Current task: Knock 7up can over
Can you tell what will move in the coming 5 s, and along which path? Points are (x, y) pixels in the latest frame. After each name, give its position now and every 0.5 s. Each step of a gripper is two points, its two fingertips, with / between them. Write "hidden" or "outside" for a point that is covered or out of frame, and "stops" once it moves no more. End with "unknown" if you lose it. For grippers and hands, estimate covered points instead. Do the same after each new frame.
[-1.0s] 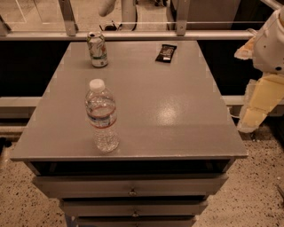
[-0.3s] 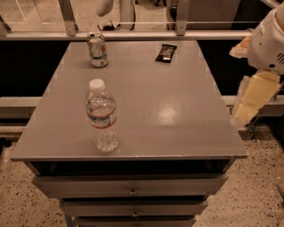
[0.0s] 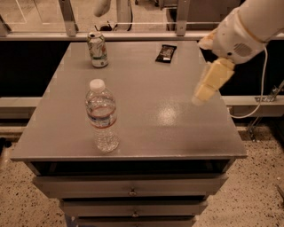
white and green 7up can: (98, 49) (98, 49) (98, 49) (98, 49) (98, 49) (98, 49) (98, 49) (98, 49) (98, 49) (101, 48) (105, 48)
robot gripper with yellow fingers: (197, 102)/(200, 45) (177, 91)/(183, 40) (171, 87)/(177, 38) (149, 73)/(164, 34) (130, 61)/(147, 34) (113, 51)/(131, 35) (101, 46)/(117, 34) (89, 47)/(103, 34) (82, 49)/(95, 35) (86, 48)/(97, 36) (90, 47)/(99, 37)

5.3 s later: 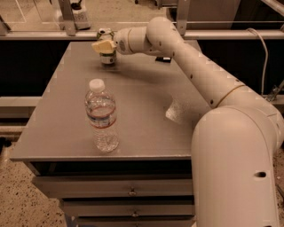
white and green 7up can: (107, 47) (119, 42) (128, 41) (132, 47) (133, 63) (134, 68) (134, 73) (131, 76) (128, 74) (132, 72) (134, 72)
robot gripper with yellow fingers: (93, 46)/(100, 37) (104, 44)/(112, 34) (115, 47)/(121, 35) (123, 57)/(126, 41) (128, 75)/(126, 56) (127, 80)/(126, 61) (127, 85)/(126, 66) (128, 91)/(124, 68) (131, 99)/(122, 65) (135, 97)/(129, 63) (145, 92)/(144, 59)

